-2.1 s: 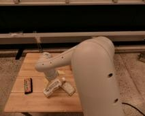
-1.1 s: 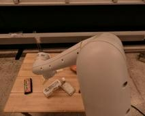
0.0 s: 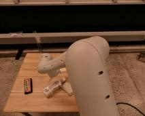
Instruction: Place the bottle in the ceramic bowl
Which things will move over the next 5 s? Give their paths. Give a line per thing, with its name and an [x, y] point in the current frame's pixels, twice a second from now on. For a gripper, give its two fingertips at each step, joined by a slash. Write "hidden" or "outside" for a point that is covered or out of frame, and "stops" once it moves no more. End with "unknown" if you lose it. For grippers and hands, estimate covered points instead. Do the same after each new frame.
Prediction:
small clear plastic bottle: [54, 87] [54, 88] [55, 88] [57, 87] [59, 87] [61, 87] [62, 86] [63, 84] [65, 82] [66, 80] [67, 78]
robot's right gripper: [50, 80]/[65, 70] [49, 84]/[64, 73] [50, 88]/[65, 77] [53, 89]/[68, 78] [55, 87]/[65, 80] [59, 82]/[61, 81] [59, 80]/[59, 79] [58, 77]/[59, 77] [57, 75]/[58, 75] [59, 71]/[60, 71] [62, 67]/[63, 67]

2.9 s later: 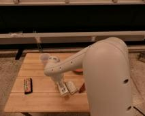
small clear plastic bottle: [62, 87] [63, 85] [64, 82] [66, 80] [67, 78] [68, 76] [69, 74] [70, 72] [71, 69] [72, 67] [74, 66]
robot's right gripper: [59, 80]/[60, 79] [58, 78]/[59, 77] [57, 75]/[58, 75] [58, 72]/[59, 72] [61, 68]/[62, 68] [64, 65]/[65, 64] [66, 63]/[67, 62] [68, 61]/[69, 61] [69, 61]/[70, 60] [70, 61]/[71, 60] [72, 59]/[73, 59]

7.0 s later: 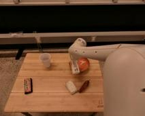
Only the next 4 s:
small clear plastic bottle: [75, 65] [75, 64] [77, 61] [78, 58] [79, 57] [79, 57] [78, 57] [67, 50] [58, 51]
robot's right gripper: [73, 59]/[74, 59] [73, 58]/[74, 58] [75, 55]/[76, 55] [77, 51]/[78, 51] [75, 52]/[80, 51] [71, 52]/[84, 49] [69, 52]/[85, 48] stops

